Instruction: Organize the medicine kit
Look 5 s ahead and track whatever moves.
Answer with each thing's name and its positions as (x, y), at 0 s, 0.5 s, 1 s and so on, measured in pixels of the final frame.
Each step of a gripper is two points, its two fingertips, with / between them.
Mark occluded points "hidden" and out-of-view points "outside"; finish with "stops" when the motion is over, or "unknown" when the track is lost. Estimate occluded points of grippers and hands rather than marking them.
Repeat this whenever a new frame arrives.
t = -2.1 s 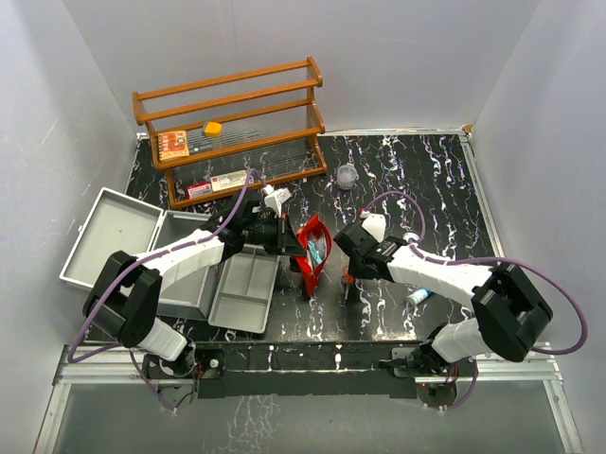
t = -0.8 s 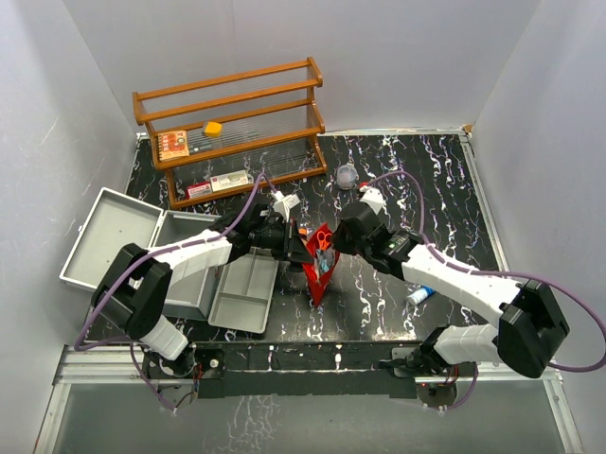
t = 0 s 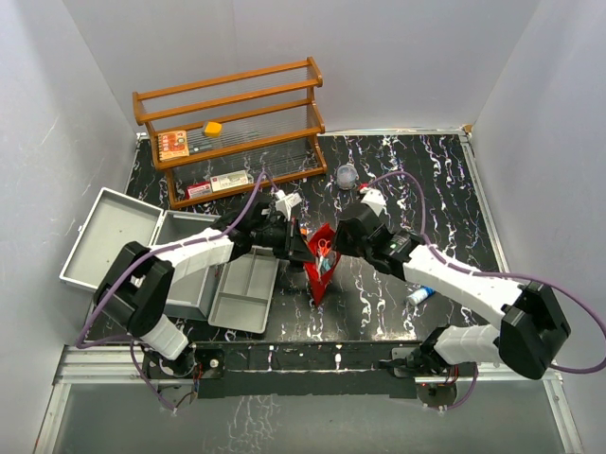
red first aid pouch: (321, 262) (339, 267) (339, 269) (339, 271) (339, 270) (338, 268) (338, 265) (328, 277) (325, 281) (324, 284) (324, 286)
orange-handled scissors: (323, 253) (342, 256) hidden hidden hidden hidden hidden (333, 273) (335, 274) (332, 279) (331, 281)
robot's left gripper: (315, 260)/(316, 259) (332, 263)/(332, 263) (333, 269)/(333, 269) (330, 270)/(331, 270) (332, 268)/(333, 268) (331, 268)/(334, 268) (334, 262)/(335, 263) (322, 277)/(322, 278) (316, 275)/(316, 276) stops
robot's right gripper: (333, 239)/(341, 241) (358, 239)/(370, 242) (359, 268)/(368, 270) (348, 266)/(352, 267) (341, 265)/(344, 266) (365, 264)/(371, 265) (355, 247)/(369, 247) (344, 225)/(357, 218) (328, 246)/(330, 234) (330, 256)/(332, 243) (326, 267)/(327, 256)

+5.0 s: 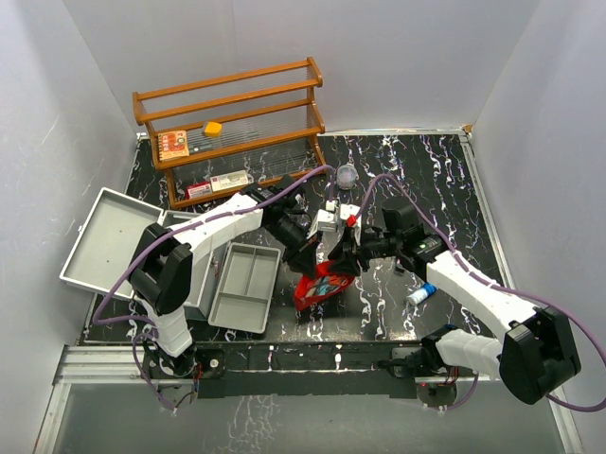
red first aid pouch: (324, 286) (324, 286) (321, 284) (324, 278) (327, 269) (328, 264) (327, 264) (327, 264) (326, 257) (322, 255) (324, 244)
orange-handled scissors: (331, 281) (333, 282) (329, 282) (332, 278) (334, 271) (336, 267) (335, 267) (334, 269) (333, 262) (333, 255) hidden
robot's left gripper: (316, 277)/(316, 278) (315, 276)/(315, 277) (307, 260)/(308, 274) (287, 258)/(295, 278) (288, 258)/(294, 281) (294, 256)/(299, 281) (300, 261)/(303, 282) (292, 254)/(298, 281) (295, 259)/(298, 267) (296, 261)/(297, 263) (308, 251)/(309, 252)
robot's right gripper: (326, 268)/(327, 258) (326, 268)/(326, 263) (328, 266)/(328, 265) (333, 262)/(333, 260) (336, 249)/(336, 248) (337, 246)/(337, 245) (336, 246)/(336, 244) (335, 245)/(335, 243) (334, 238)/(335, 237) (341, 230)/(351, 224) (357, 215)/(370, 212)

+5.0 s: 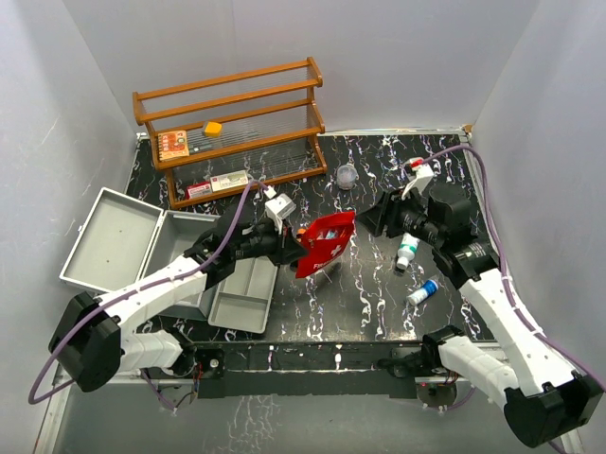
red first aid pouch: (324, 243) (324, 242) (319, 247) (317, 248) (320, 245) (322, 247) (324, 247) (321, 246) (319, 247) (317, 257) (316, 267)
robot's right gripper: (356, 216)/(368, 213) (316, 249)/(326, 243) (310, 246)/(319, 241) (313, 243)/(315, 242) (325, 239)/(326, 239) (349, 236)/(351, 236) (361, 233)/(363, 234) (359, 233)/(361, 233) (356, 230)/(358, 230) (356, 231)/(372, 227) (337, 254)/(345, 235)

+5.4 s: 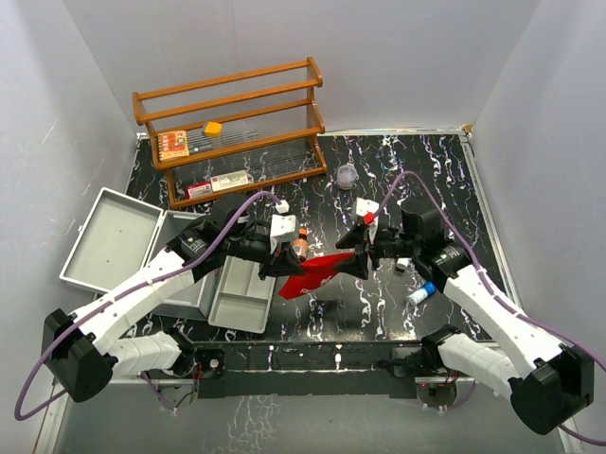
red first aid pouch: (314, 274) (314, 285) (322, 286) (328, 259) (335, 229) (329, 219) (318, 212) (312, 211) (306, 211) (214, 217) (191, 258)
robot's left gripper: (306, 271)/(306, 273) (307, 277)/(307, 279) (311, 251)/(311, 274) (284, 212)/(308, 238) (269, 207)/(297, 222) (289, 229)/(312, 240) (294, 237)/(312, 241) (306, 232)/(309, 237) (301, 229)/(304, 231) (208, 219)/(215, 218) (169, 259)/(178, 258)
robot's right gripper: (331, 267)/(334, 247) (326, 283)/(324, 266) (328, 278)/(328, 275) (330, 254)/(331, 252) (340, 222)/(342, 222) (340, 205)/(342, 206) (330, 199)/(331, 200) (326, 202)/(327, 202) (326, 198)/(339, 199) (339, 197)/(356, 199) (336, 199)/(354, 200)

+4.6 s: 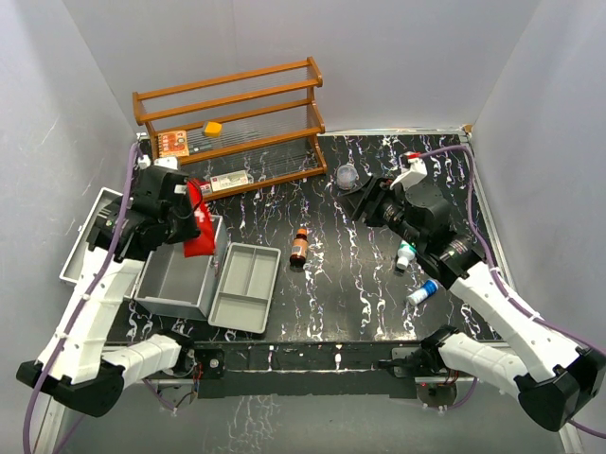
red first aid pouch: (196, 219) (189, 267) (219, 253) (218, 253) (216, 256) (222, 260) (212, 262) stops
grey case with hinged lid: (144, 253) (144, 253) (165, 255) (172, 254) stops
grey divided tray: (244, 288) (244, 288) (266, 284) (272, 282) stops
robot's left gripper: (187, 229)/(195, 227) (180, 263)/(188, 263) (216, 247)/(224, 247) (215, 250)/(222, 250) (209, 260)/(216, 260) (217, 265)/(224, 264) (190, 255)/(215, 249) (219, 210)/(244, 209) (243, 184)/(264, 192) (242, 194)/(264, 206) (240, 203)/(263, 220)
robot's right gripper: (338, 197)/(355, 199) (338, 200)/(356, 201) (345, 201)/(362, 202) (345, 204)/(362, 206) (341, 205)/(357, 206) (340, 203)/(356, 205) (337, 206)/(353, 208) (350, 216)/(367, 219) (403, 219)/(422, 230) (403, 233)/(426, 245) (400, 242)/(423, 251)

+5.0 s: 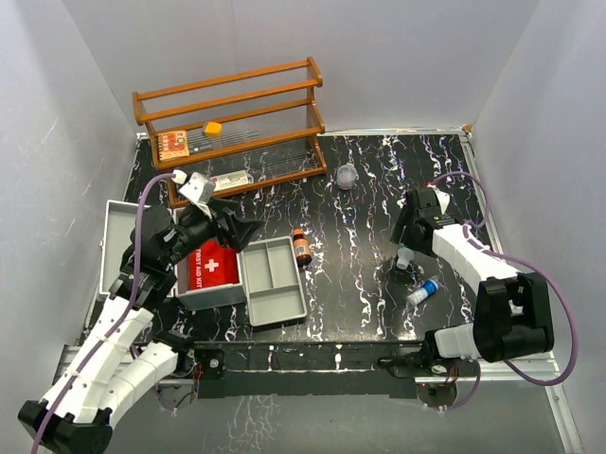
white bottle with green label: (407, 252) (405, 250) (361, 231) (308, 230) (283, 235) (280, 240) (284, 255) (286, 259) (286, 263) stops
robot's left gripper: (239, 203)/(262, 219) (238, 203)/(262, 220) (238, 203)/(262, 220) (228, 199)/(256, 211) (212, 188)/(243, 195) (202, 185)/(234, 192) (158, 176)/(198, 177) (156, 178)/(196, 179) (158, 178)/(197, 179) (160, 179)/(200, 181) (163, 179)/(202, 181)
robot's right gripper: (400, 242)/(424, 251) (398, 250)/(413, 254) (358, 232)/(373, 234) (286, 233)/(302, 231) (273, 238)/(287, 236) (270, 240)/(285, 237) (276, 258)/(290, 255) (281, 259)/(296, 256) (280, 264)/(295, 261) (278, 271)/(293, 267) (275, 269)/(296, 264)

